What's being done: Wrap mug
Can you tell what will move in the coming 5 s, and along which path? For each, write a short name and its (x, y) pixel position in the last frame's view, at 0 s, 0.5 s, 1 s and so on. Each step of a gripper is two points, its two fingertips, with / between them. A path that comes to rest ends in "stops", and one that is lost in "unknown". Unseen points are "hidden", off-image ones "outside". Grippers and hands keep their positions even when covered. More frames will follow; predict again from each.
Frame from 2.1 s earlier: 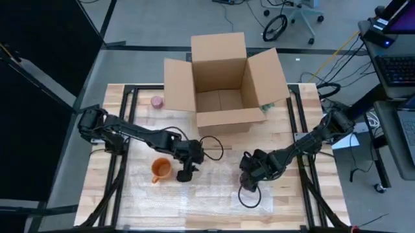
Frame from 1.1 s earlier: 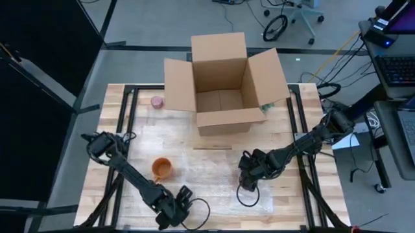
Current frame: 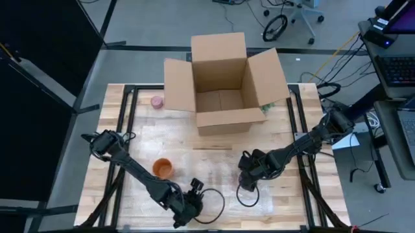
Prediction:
bubble wrap sheet: (230, 186) (236, 184) (241, 183) (245, 183) stops
left gripper: (196, 200)/(198, 198) (224, 190)/(226, 188) (235, 186)/(236, 184) (241, 185)/(241, 183) (241, 183)/(242, 181) (241, 183)/(242, 181) (241, 183)/(242, 181) (241, 183)/(242, 181) (241, 183)/(242, 181) (241, 182)/(242, 179) (236, 182)/(239, 174)
right gripper: (243, 176)/(246, 180) (241, 176)/(244, 180) (241, 176)/(244, 180) (241, 176)/(244, 180) (241, 176)/(244, 180) (242, 172)/(248, 181) (250, 166)/(254, 178) (241, 177)/(246, 190) (238, 177)/(244, 188) (238, 180)/(240, 185) (243, 178)/(244, 182)

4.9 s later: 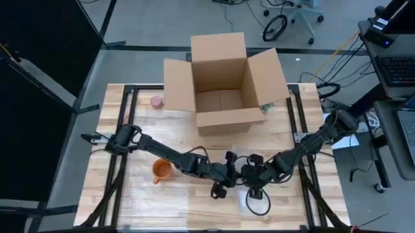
left gripper: (238, 182)/(241, 174) (230, 181)/(233, 174) (228, 182)/(230, 177) (239, 184)/(240, 181) stops
right gripper: (243, 179)/(244, 182) (244, 177)/(246, 181) (244, 177)/(246, 181) (244, 177)/(246, 181) (241, 178)/(243, 181) (242, 176)/(243, 179) (246, 174)/(248, 177) (249, 172)/(250, 175) (252, 169)/(253, 173) (249, 172)/(251, 175) (247, 174)/(248, 178)

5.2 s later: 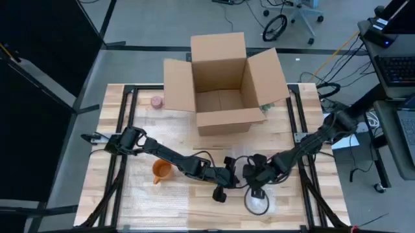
right gripper: (246, 175)/(247, 179) (245, 174)/(247, 181) (244, 174)/(248, 183) (243, 171)/(248, 181) (242, 164)/(250, 173) (244, 172)/(250, 182) (245, 174)/(249, 182) (245, 175)/(248, 181) (245, 176)/(247, 181) (242, 176)/(244, 181) (240, 178)/(242, 182)

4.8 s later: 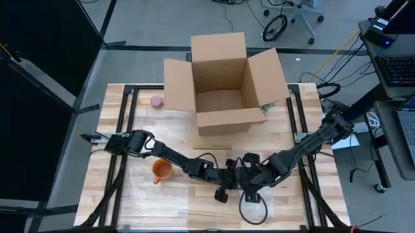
left gripper: (237, 184)/(238, 182) (237, 184)/(238, 182) (237, 184)/(238, 182) (237, 184)/(238, 182) (237, 184)/(238, 182) (237, 184)/(238, 182) (237, 184)/(238, 182) (238, 183)/(238, 180) (241, 182)/(241, 180) (248, 183)/(249, 180) (252, 183)/(252, 181)
right gripper: (239, 176)/(241, 181) (241, 180)/(243, 184) (242, 180)/(244, 184) (243, 179)/(244, 184) (245, 176)/(247, 181) (244, 177)/(246, 182) (244, 177)/(246, 182) (244, 176)/(246, 182) (252, 183)/(254, 191) (273, 202)/(274, 214) (280, 211)/(279, 224)

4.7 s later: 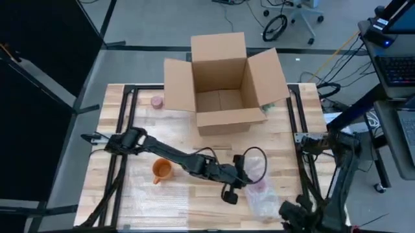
right gripper: (282, 210)/(281, 223) (279, 211)/(277, 224) (275, 213)/(273, 226) (272, 214)/(269, 225) (270, 211)/(267, 216) (270, 209)/(269, 211) (269, 205)/(268, 207) (267, 202)/(266, 204) (267, 204)/(265, 207) (276, 204)/(268, 214) (285, 202)/(278, 213)

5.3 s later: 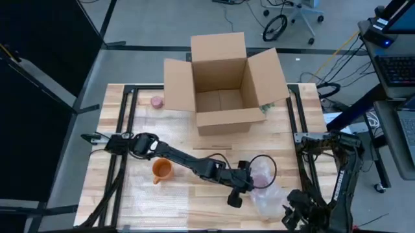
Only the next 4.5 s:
bubble wrap sheet: (265, 188) (265, 188) (265, 188) (265, 188) (263, 188) (261, 189) (259, 189) stops
left gripper: (252, 187)/(252, 184) (252, 187)/(252, 184) (252, 187)/(252, 184) (252, 187)/(252, 184) (253, 185)/(253, 183) (242, 183)/(242, 180) (234, 179)/(234, 177) (234, 175)/(235, 173) (231, 173)/(232, 170) (237, 166)/(237, 163)
right gripper: (289, 197)/(283, 206) (285, 201)/(278, 212) (285, 199)/(278, 210) (263, 184)/(260, 196) (256, 181)/(254, 192) (252, 181)/(252, 192) (248, 183)/(250, 192) (246, 184)/(249, 194) (262, 183)/(264, 195) (274, 196)/(275, 207)

